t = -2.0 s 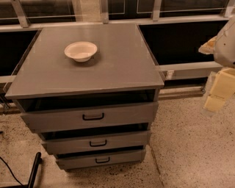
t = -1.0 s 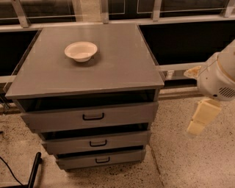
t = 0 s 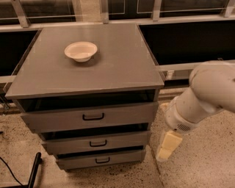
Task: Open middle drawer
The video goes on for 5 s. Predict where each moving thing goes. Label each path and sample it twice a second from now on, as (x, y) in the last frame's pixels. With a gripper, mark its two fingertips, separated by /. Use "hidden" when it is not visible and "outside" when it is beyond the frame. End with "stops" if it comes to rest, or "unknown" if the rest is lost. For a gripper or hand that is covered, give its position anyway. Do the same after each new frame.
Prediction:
robot gripper: (160, 106)/(160, 160) (158, 109)/(158, 163) (154, 119)/(153, 169) (149, 123)/(147, 172) (144, 130)/(139, 175) (142, 132)/(137, 176) (138, 133)/(133, 174) (134, 130)/(129, 170) (131, 128)/(126, 166) (128, 126)/(124, 161) (129, 125)/(124, 160)

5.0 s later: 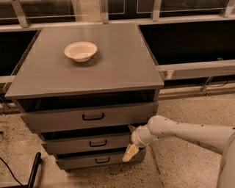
grey drawer with black handle: (97, 140) (97, 140) (97, 140) (97, 140) (97, 140) (97, 140) (97, 141) (97, 144) (97, 146) (97, 148) (97, 151)
robot gripper: (129, 125)/(124, 160) (128, 124)/(124, 159) (128, 125)/(124, 158) (127, 125)/(124, 158) (127, 125)/(123, 159) (128, 126)/(123, 160) (129, 128)/(124, 160) (131, 132)/(127, 165) (133, 137)/(129, 170) (135, 140)/(131, 174) (136, 144)/(133, 179)

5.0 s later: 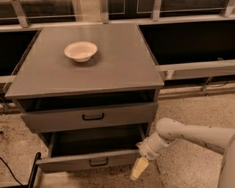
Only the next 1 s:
robot gripper: (136, 144)/(133, 179) (137, 150)/(136, 183) (137, 151)/(136, 185)

